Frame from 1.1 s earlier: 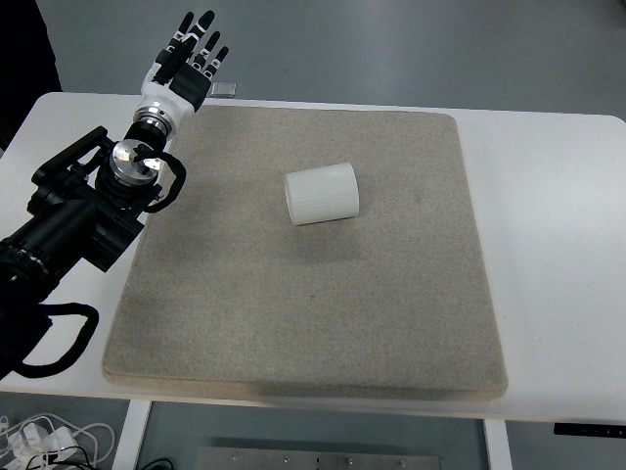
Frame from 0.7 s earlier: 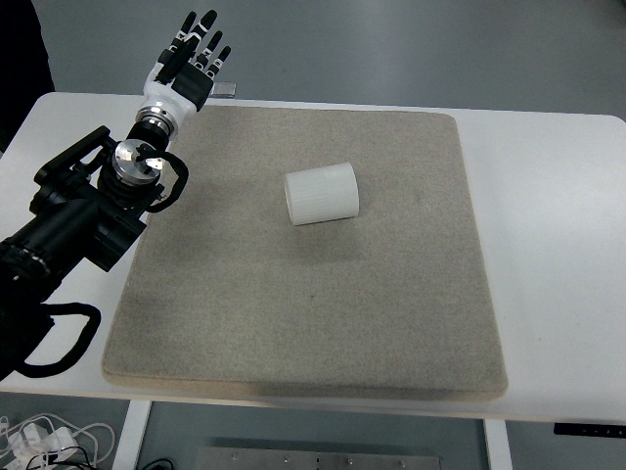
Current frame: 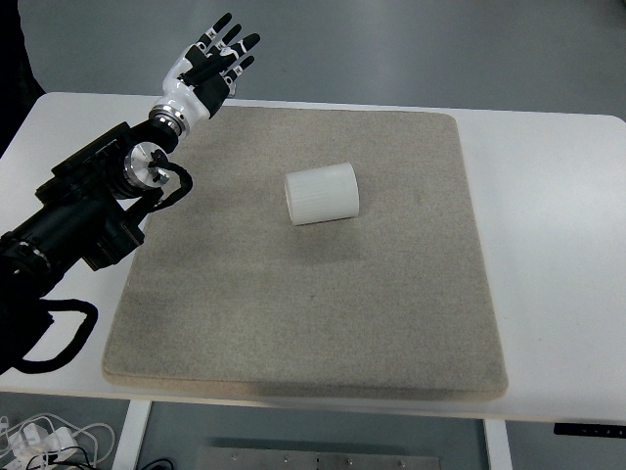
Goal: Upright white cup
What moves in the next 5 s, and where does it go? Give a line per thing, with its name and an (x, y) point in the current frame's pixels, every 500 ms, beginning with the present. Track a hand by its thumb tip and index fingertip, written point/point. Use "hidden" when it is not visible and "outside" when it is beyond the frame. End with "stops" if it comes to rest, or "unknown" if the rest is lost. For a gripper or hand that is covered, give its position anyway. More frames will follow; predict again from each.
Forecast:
white cup: (322, 194) (322, 194) (322, 194) (322, 194) (322, 194) (322, 194) (322, 194) (322, 195) (323, 191) (327, 171) (340, 137)
black and white robot hand: (257, 37)/(229, 16) (331, 94)/(319, 34) (337, 132)/(358, 64) (324, 183)/(357, 124) (327, 204)/(363, 152) (322, 204)/(355, 153) (322, 207)/(352, 157) (330, 215)/(360, 169) (333, 210)/(359, 173) (339, 188)/(362, 149) (346, 143)/(356, 107)

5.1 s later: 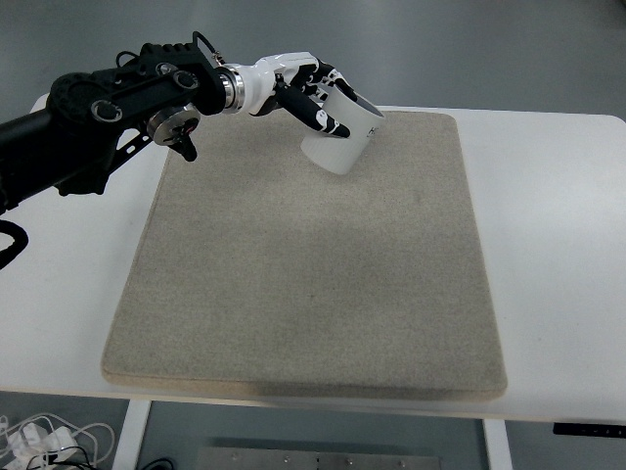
white cup: (342, 131) (336, 93) (313, 86) (311, 118) (323, 149) (318, 154) (302, 159) (290, 162) stops
black and white robot hand: (347, 134)/(355, 99) (334, 99)/(333, 61) (310, 96)/(304, 57) (311, 130)/(304, 93) (323, 162)/(318, 123) (319, 167)/(313, 112) (317, 165)/(304, 95) (309, 133)/(290, 57) (272, 62)/(237, 7) (217, 28)/(175, 13) (186, 51)/(156, 45)

